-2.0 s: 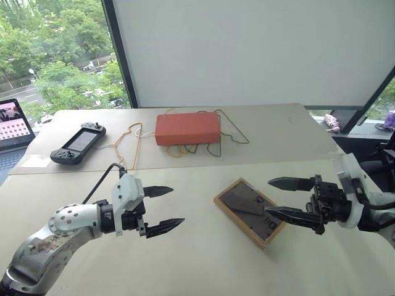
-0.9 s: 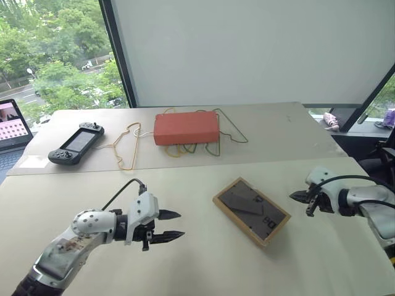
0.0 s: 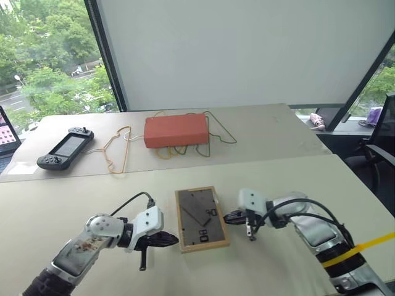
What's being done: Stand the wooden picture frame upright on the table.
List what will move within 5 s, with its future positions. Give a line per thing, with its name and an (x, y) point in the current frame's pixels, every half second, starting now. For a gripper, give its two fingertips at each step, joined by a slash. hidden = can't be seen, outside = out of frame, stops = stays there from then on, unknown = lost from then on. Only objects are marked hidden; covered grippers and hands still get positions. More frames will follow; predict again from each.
wooden picture frame: (201, 219) (184, 215) (186, 217) (187, 217) (189, 217) (189, 216) (182, 213) (179, 212) (177, 207) (178, 209) (179, 210)
left gripper: (178, 239)/(178, 241) (169, 229)/(169, 231) (156, 238)/(157, 240) (161, 242)/(161, 244) (163, 225)/(162, 237) (164, 201)/(161, 226) (175, 202)/(169, 224) (178, 205)/(172, 222) (178, 207)/(175, 212) (179, 211)/(176, 216) (180, 213)/(178, 218)
right gripper: (222, 218)/(222, 220) (203, 222)/(203, 224) (211, 223)/(211, 225) (213, 225)/(213, 227) (213, 226)/(213, 228) (212, 227)/(212, 229) (201, 226)/(201, 228) (199, 226)/(199, 228) (215, 221)/(215, 222) (201, 179)/(201, 180) (181, 182)/(180, 184)

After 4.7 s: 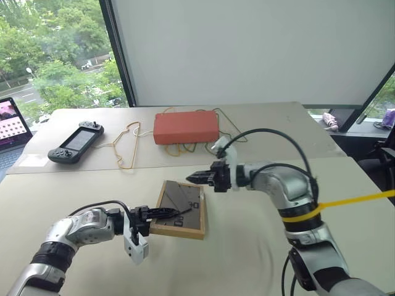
wooden picture frame: (179, 210) (179, 210) (181, 210) (185, 209) (184, 204) (178, 194) (176, 190) (175, 189) (175, 187) (188, 169) (205, 147)
left gripper: (180, 212)/(177, 216) (181, 214)/(178, 219) (183, 215)/(181, 219) (186, 214)/(183, 219) (185, 209)/(182, 213) (179, 200)/(177, 205) (177, 196)/(175, 201) (176, 195)/(175, 199) (175, 193)/(174, 198) (171, 190)/(174, 203) (165, 187)/(174, 208)
right gripper: (186, 178)/(186, 179) (178, 185)/(177, 187) (173, 188)/(171, 191) (169, 189)/(167, 192) (185, 188)/(184, 195) (215, 185)/(218, 204) (215, 184)/(217, 202) (202, 188)/(204, 200) (189, 192)/(191, 197) (202, 176)/(204, 178) (218, 156)/(221, 154)

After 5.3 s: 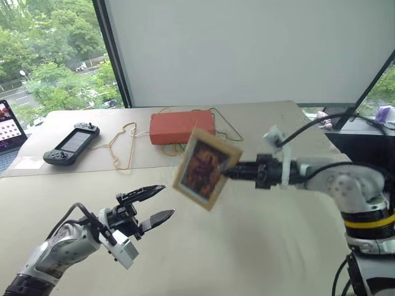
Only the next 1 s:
wooden picture frame: (206, 169) (203, 192) (203, 192)
left gripper: (166, 186)/(175, 210) (167, 187)/(175, 212) (152, 191)/(167, 213)
right gripper: (220, 173)/(223, 170) (218, 200)/(222, 191) (257, 226)/(267, 214)

